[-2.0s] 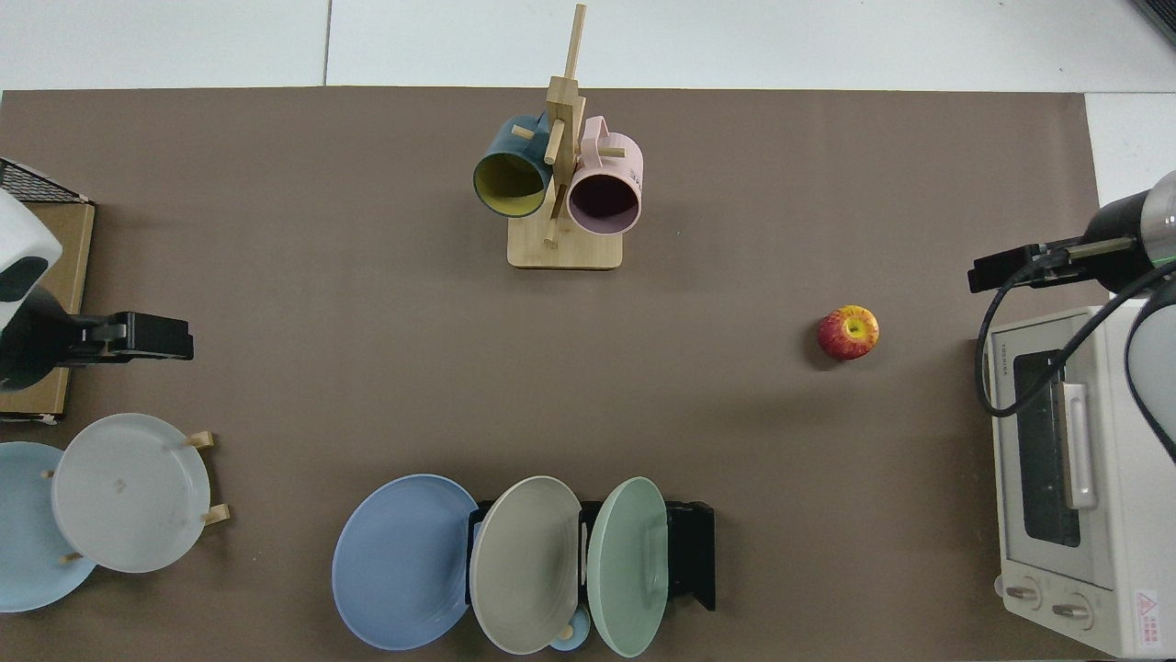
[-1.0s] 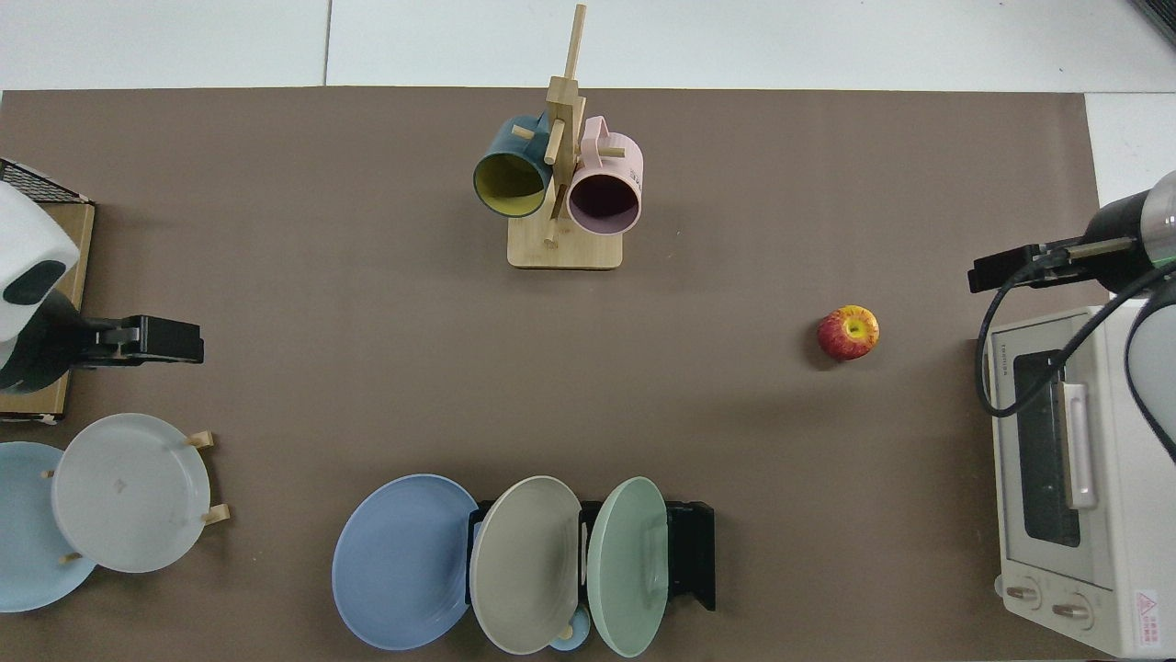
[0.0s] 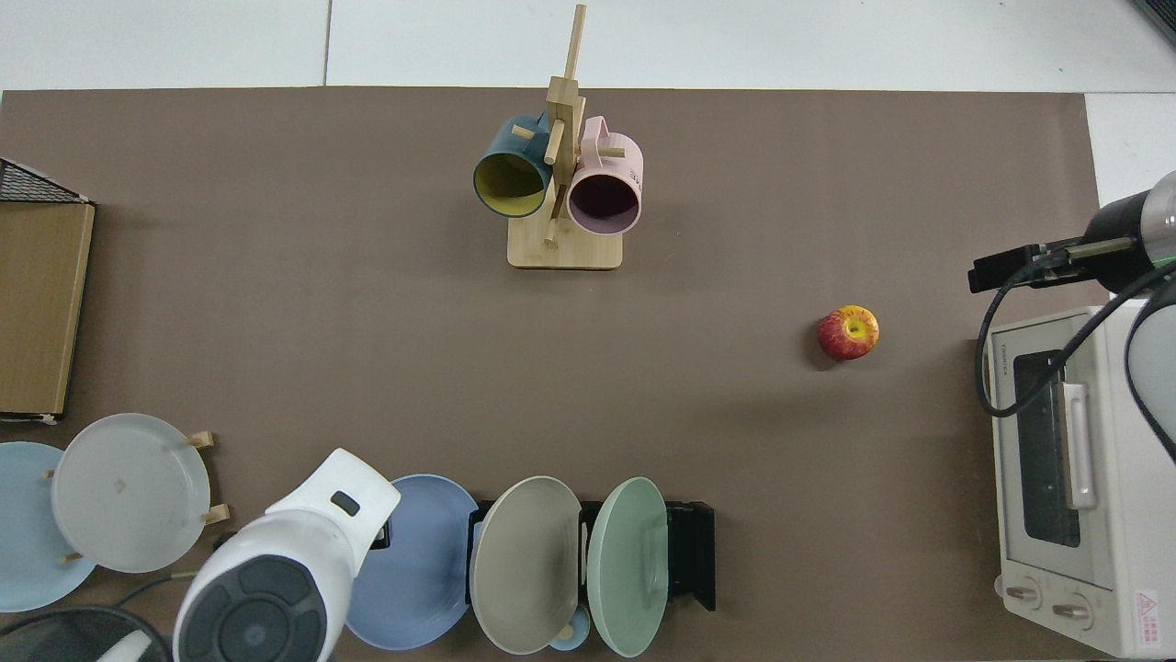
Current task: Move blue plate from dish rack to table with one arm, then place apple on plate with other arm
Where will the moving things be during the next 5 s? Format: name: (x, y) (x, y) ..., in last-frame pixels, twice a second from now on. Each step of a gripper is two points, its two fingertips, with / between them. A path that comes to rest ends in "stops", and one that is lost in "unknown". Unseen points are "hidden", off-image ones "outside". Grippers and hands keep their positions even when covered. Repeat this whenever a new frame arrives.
blue plate: (406, 561) (406, 561) (406, 561) (406, 561) (408, 558) (393, 554) (355, 502) (358, 350) (526, 342) (578, 382) (577, 388)
robot's left gripper: (355, 518)/(267, 532) (373, 535)/(291, 556) (360, 538)/(296, 551) (355, 541)/(300, 551) (342, 546)/(326, 549) (324, 554)/(318, 555) (290, 529)/(283, 530) (265, 362)/(259, 364) (449, 345)/(445, 347) (514, 384)/(510, 385) (519, 387)/(500, 391)
robot's right gripper: (1065, 273)/(976, 282) (1065, 273)/(976, 282) (1065, 273)/(976, 282) (1065, 273)/(976, 282) (1065, 273)/(976, 282) (1065, 273)/(976, 282) (1065, 273)/(976, 282) (1065, 273)/(976, 282) (1065, 273)/(976, 282) (1019, 284)/(933, 295) (916, 315)/(845, 323)

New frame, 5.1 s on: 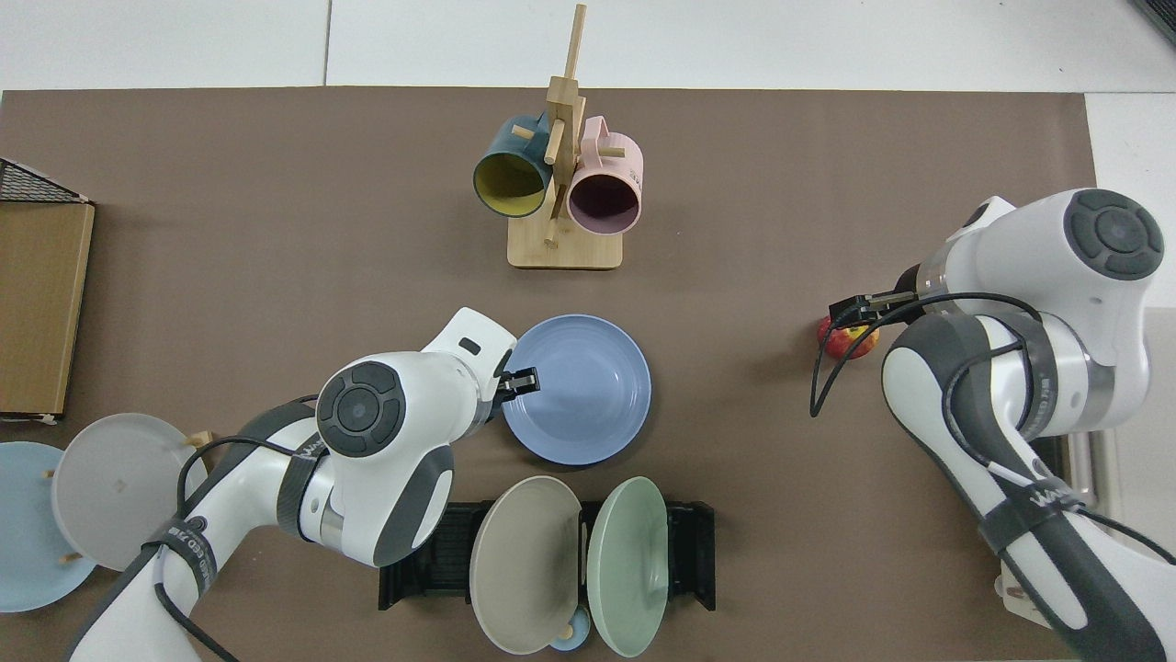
red apple: (847, 333) (847, 333) (847, 333) hidden (707, 341) hidden hidden (590, 403) stops
robot's left gripper: (524, 382)/(486, 391) (477, 360)/(409, 376) (301, 362)/(211, 376) (173, 361)/(73, 378) stops
robot's right gripper: (907, 314)/(838, 321) (885, 322)/(821, 328) (871, 329)/(811, 335) (846, 314)/(797, 322) (723, 330)/(671, 336) (638, 382)/(585, 384) (614, 399)/(564, 400) (635, 380)/(568, 379) (780, 286)/(710, 294) (928, 248)/(857, 258) (992, 259)/(914, 267)

